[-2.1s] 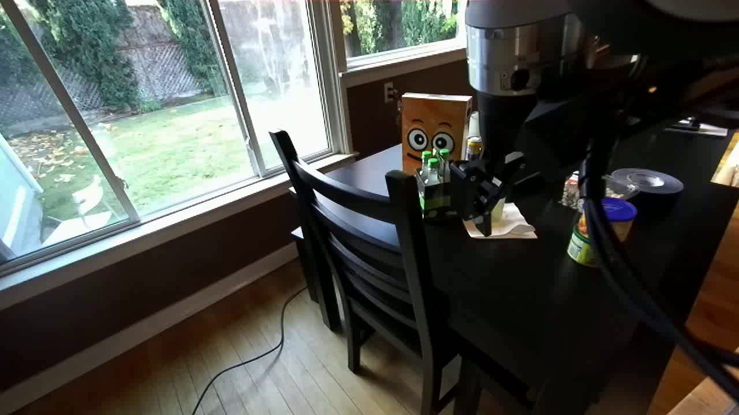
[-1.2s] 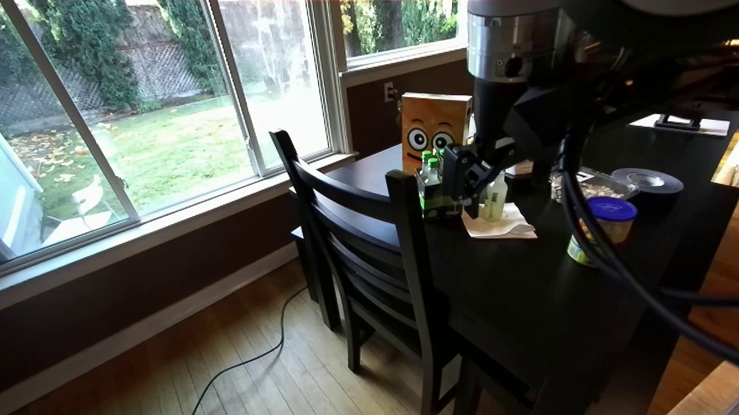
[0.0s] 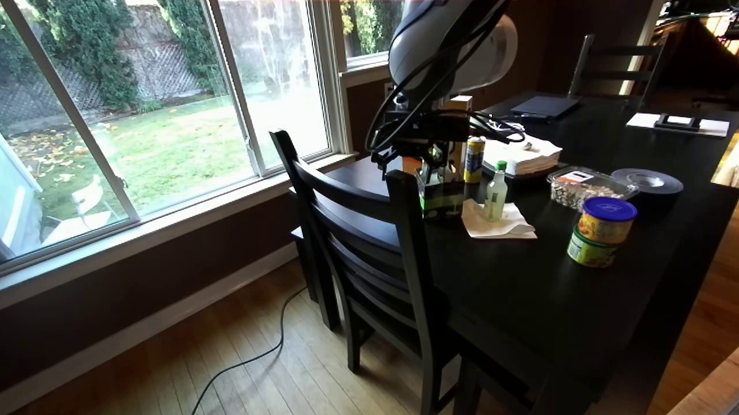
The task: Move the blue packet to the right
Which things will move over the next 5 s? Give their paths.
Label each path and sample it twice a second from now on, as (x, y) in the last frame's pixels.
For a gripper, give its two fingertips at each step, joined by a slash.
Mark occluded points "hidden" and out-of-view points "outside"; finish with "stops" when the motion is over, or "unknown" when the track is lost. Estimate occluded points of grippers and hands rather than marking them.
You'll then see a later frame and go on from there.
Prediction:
gripper: (426, 181)/(386, 179) (416, 183)/(377, 180) (425, 199)/(390, 194) (418, 214)/(386, 210) (414, 216)/(383, 213) (411, 220)/(388, 218) (404, 222)/(397, 221) (401, 221)/(400, 221) (402, 214)/(393, 213) (411, 213)/(387, 206) (412, 216)/(386, 205)

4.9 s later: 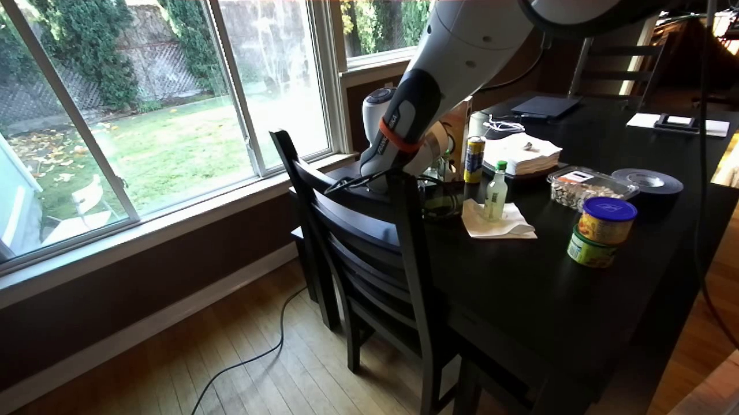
gripper: (412, 214)/(386, 205) (409, 215)/(386, 199) (409, 215)/(391, 199) (407, 214)/(395, 204) (408, 217)/(400, 209) (407, 217)/(406, 216) (402, 204)/(402, 204) (390, 168)/(389, 168) (384, 128)/(384, 128) (403, 95)/(403, 95) (456, 97)/(456, 96)

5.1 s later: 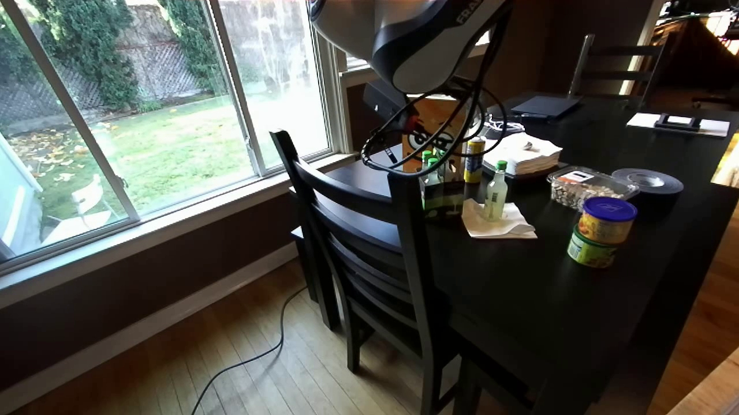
gripper: (463, 96)/(463, 95) (498, 88)/(498, 88) (476, 109)/(476, 109) (503, 114)/(502, 114) (519, 131)/(518, 131) (519, 132)/(519, 132) (533, 132)/(533, 132) (535, 140)/(535, 140) (538, 152)/(538, 152) (544, 152)/(544, 151) (547, 144)/(547, 144)

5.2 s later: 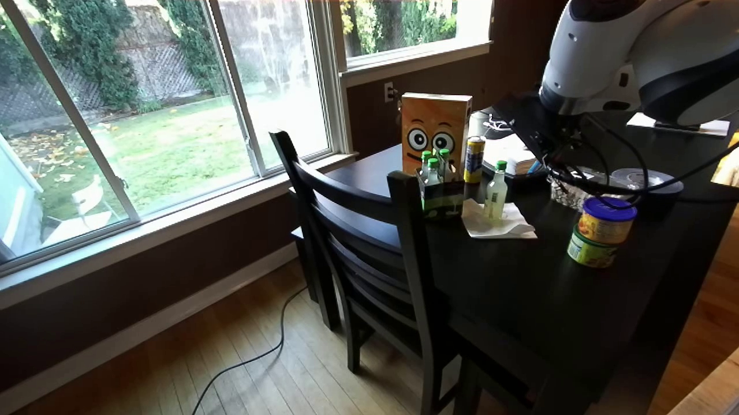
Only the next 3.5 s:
blue packet: (539, 168) (533, 174) (527, 180) (518, 194) hidden hidden hidden hidden
gripper: (547, 144)/(547, 144) (542, 156)/(542, 156) (532, 155)/(532, 155) (525, 174)/(525, 174) (527, 206)/(526, 206) (532, 225)/(520, 215) (531, 234)/(498, 218) (518, 238)/(475, 229)

